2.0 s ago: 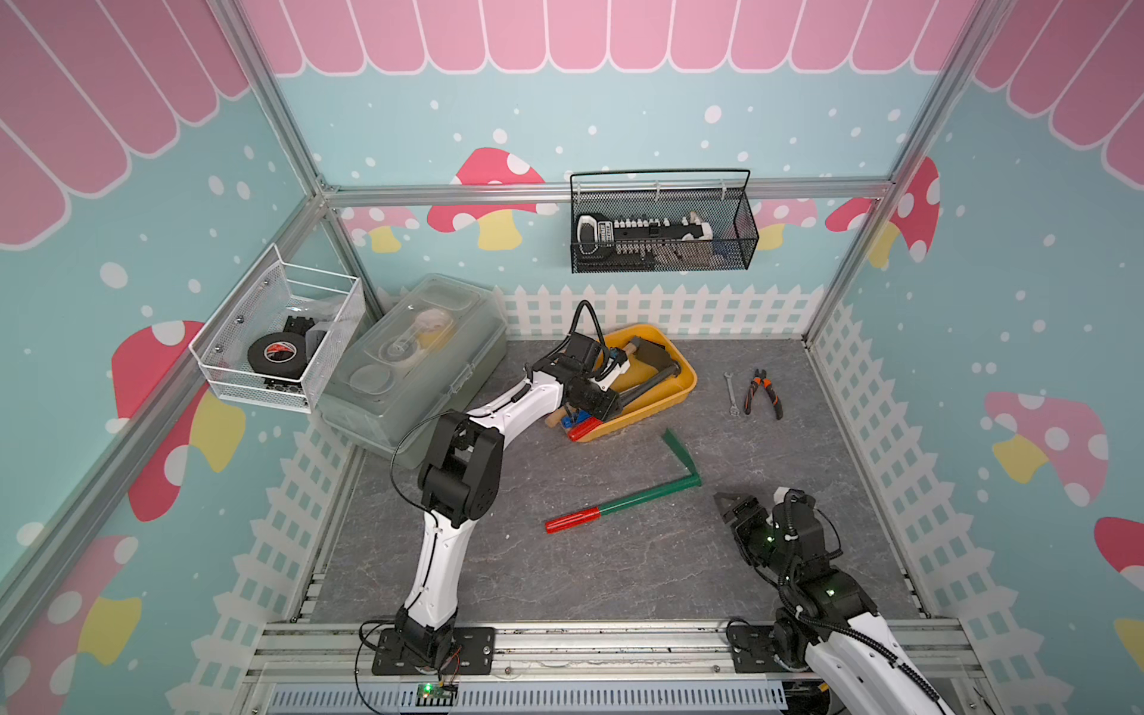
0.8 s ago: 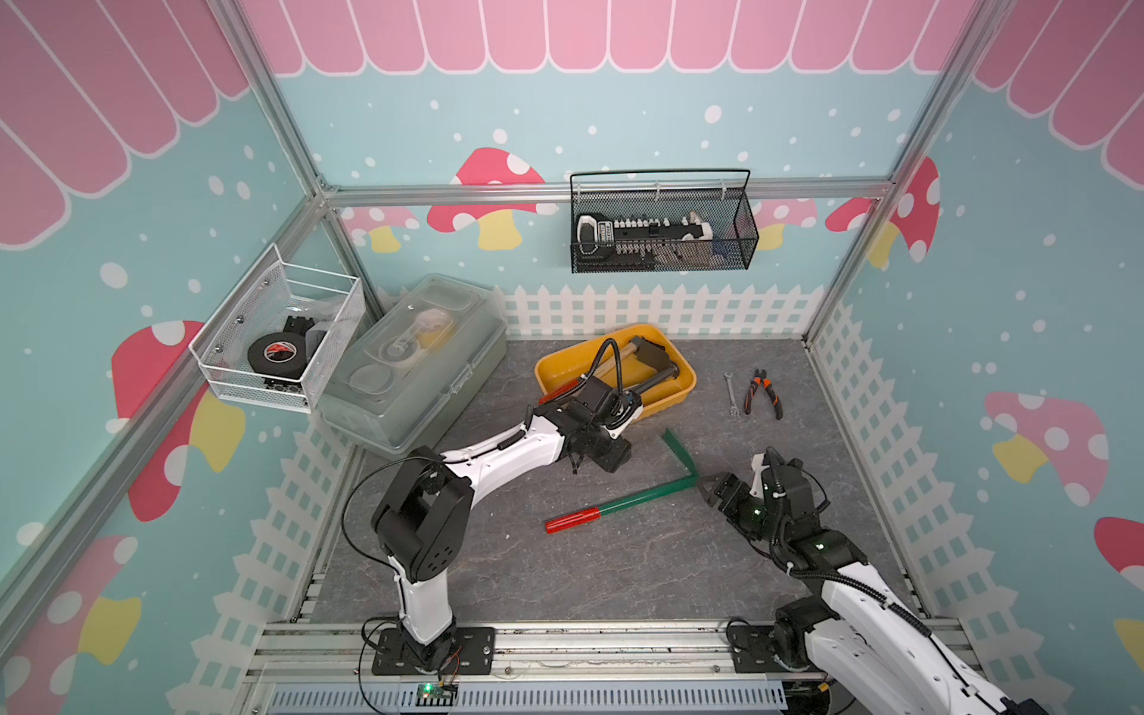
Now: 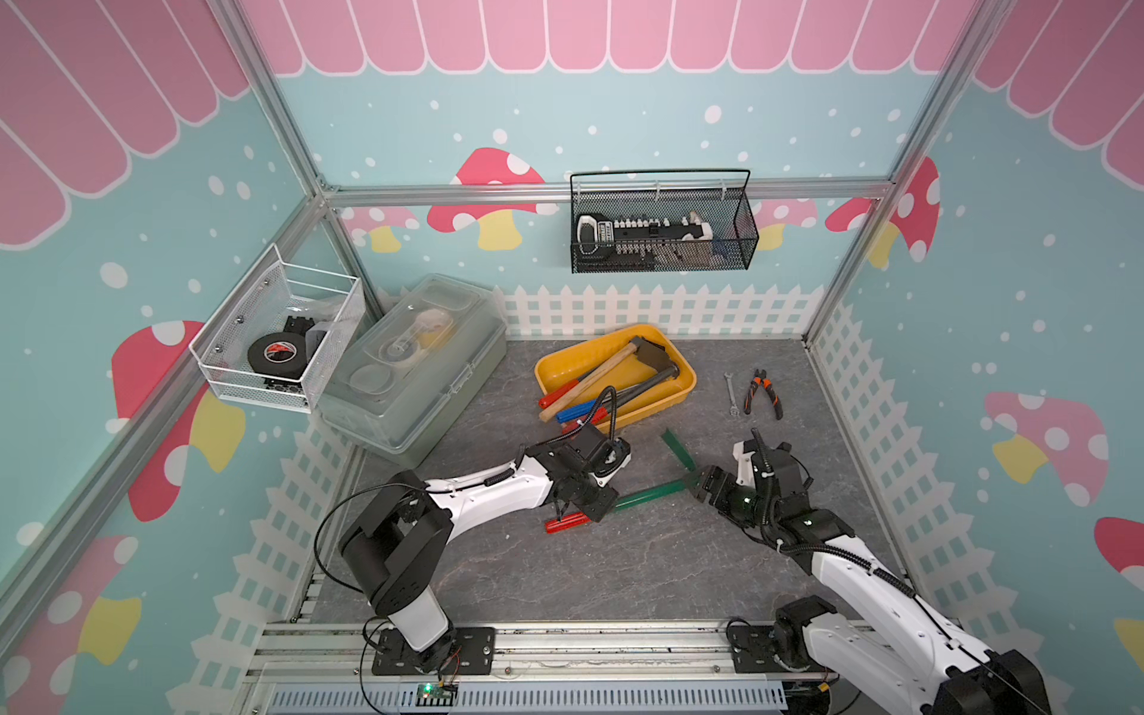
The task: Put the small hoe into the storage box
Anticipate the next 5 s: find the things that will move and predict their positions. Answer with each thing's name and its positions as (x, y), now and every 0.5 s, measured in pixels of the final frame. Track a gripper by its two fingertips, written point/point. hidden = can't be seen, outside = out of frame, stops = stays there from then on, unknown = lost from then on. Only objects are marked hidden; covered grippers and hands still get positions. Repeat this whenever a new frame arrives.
green hoe with red grip: (638, 490) (638, 490) (638, 490) (635, 487) (640, 488) (651, 488) (662, 491) (668, 495) (673, 496) (678, 495) (683, 496)
robot's left gripper: (597, 493)/(613, 507) (594, 503)/(610, 516) (598, 506)/(611, 517) (610, 515)/(616, 521) (616, 518)/(621, 523) (630, 513)/(635, 518) (643, 517)/(649, 522) (648, 521)/(653, 526) (649, 527)/(654, 532) (650, 529)/(664, 542) (654, 531)/(667, 543)
robot's right gripper: (684, 478)/(710, 496) (684, 478)/(710, 496) (683, 479)/(709, 497) (683, 481)/(705, 502) (678, 479)/(696, 503) (675, 476)/(691, 502) (671, 477)/(683, 501) (673, 481)/(680, 496) (676, 482)/(679, 490) (688, 476)/(691, 483) (693, 478)/(696, 485)

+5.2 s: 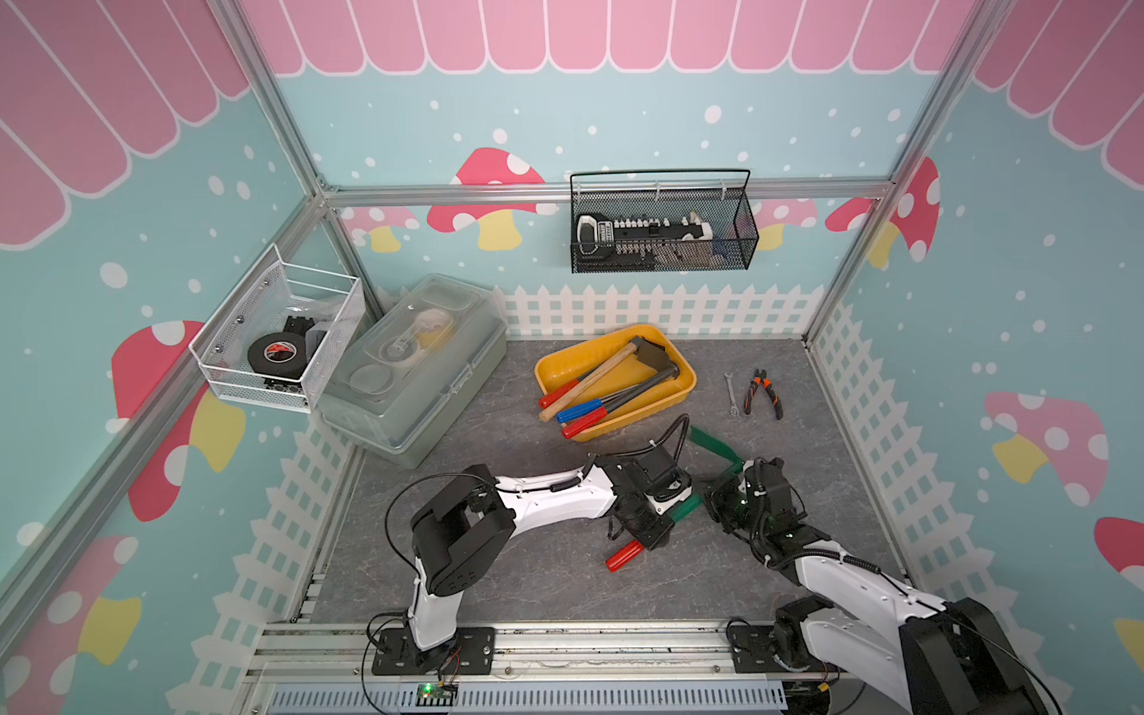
robot's left gripper: (655, 534)/(665, 544) (658, 538)/(664, 544) (654, 521)/(660, 527) (652, 513)/(658, 520) (653, 503)/(659, 510) (653, 502)/(660, 509) (654, 504)/(661, 511) (653, 512)/(660, 519) (656, 520)/(666, 530) (658, 532)/(670, 544) (662, 535)/(669, 541)

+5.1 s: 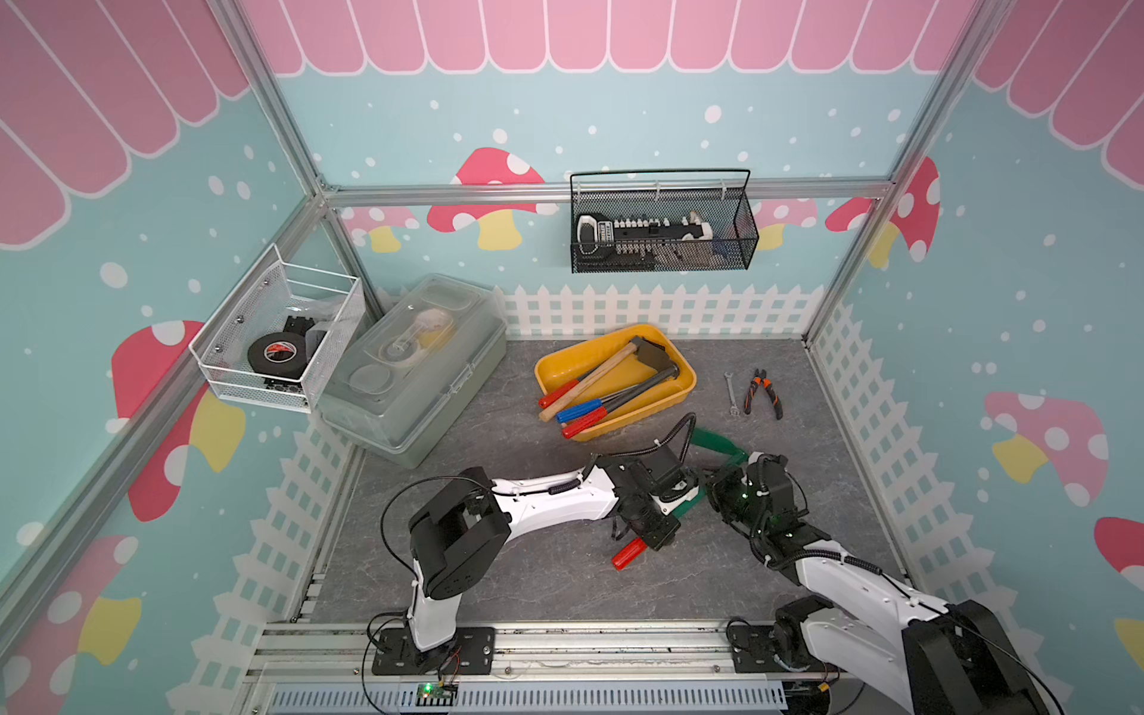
green hoe with red grip: (688, 493) (686, 486) (679, 480) (673, 471) (663, 434) (653, 402) (645, 393) stops
robot's left gripper: (662, 535)/(669, 541) (660, 522)/(667, 530) (650, 516)/(657, 524) (645, 502)/(652, 510) (632, 466)/(639, 473) (631, 436)/(637, 443) (623, 423)/(631, 428) (623, 414)/(629, 418) stops
robot's right gripper: (699, 467)/(701, 475) (700, 462)/(705, 475) (700, 458)/(710, 479) (702, 461)/(716, 487) (703, 467)/(719, 493) (704, 467)/(721, 493) (705, 468)/(722, 494) (706, 470)/(723, 496) stops

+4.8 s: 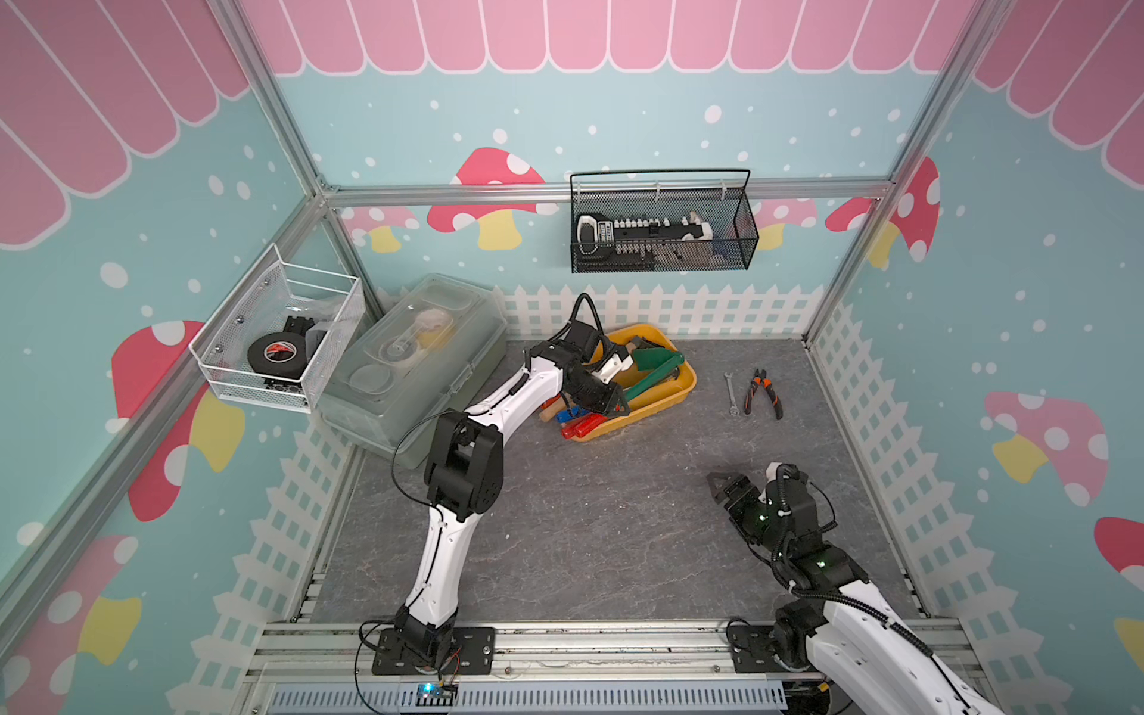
green hoe with red grip: (636, 386) (640, 393) (659, 424) stops
robot's left gripper: (621, 411)/(627, 412) (619, 409)/(628, 412) (614, 411)/(627, 415) (615, 402)/(630, 408) (641, 420)/(658, 429) (655, 439)/(677, 449) (666, 460)/(690, 470) (662, 465)/(688, 474) (663, 467)/(684, 472) (667, 464)/(675, 465) (658, 458)/(667, 460)
robot's right gripper: (710, 476)/(728, 502) (710, 476)/(728, 502) (708, 478)/(728, 504) (703, 475)/(725, 500) (696, 453)/(722, 474) (706, 452)/(732, 473) (713, 452)/(739, 473) (716, 459)/(741, 480) stops

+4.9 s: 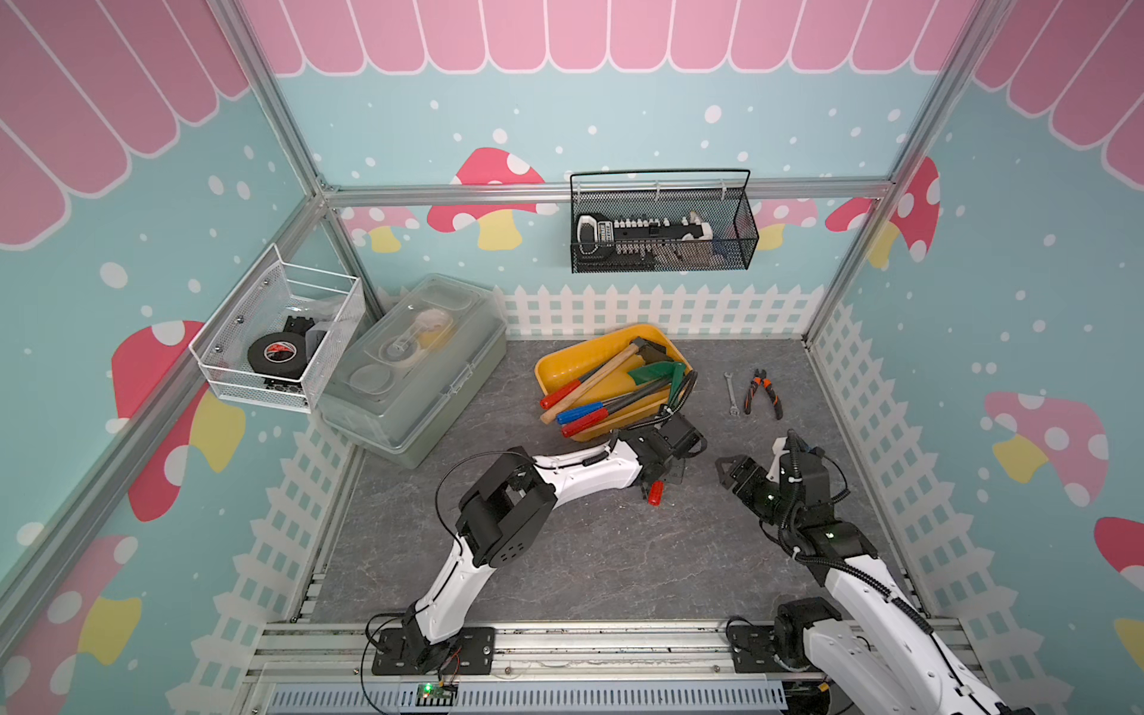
green hoe with red grip: (665, 422) (658, 411) (645, 398) (630, 388) (612, 381) stops
robot's left gripper: (660, 461)/(669, 463) (647, 444)/(656, 448) (623, 419)/(631, 424) (609, 406)/(615, 413) (591, 397)/(597, 403) (578, 386)/(590, 398) (578, 379)/(595, 393) (534, 390)/(571, 411) (466, 420)/(508, 425) (459, 424)/(502, 428) (443, 425)/(486, 422)
robot's right gripper: (718, 461)/(743, 483) (717, 465)/(742, 487) (716, 467)/(740, 489) (716, 467)/(740, 489) (714, 468)/(738, 489) (714, 468)/(738, 489) (715, 461)/(744, 480) (723, 439)/(766, 450) (749, 432)/(799, 441) (764, 439)/(814, 448) (755, 440)/(802, 447)

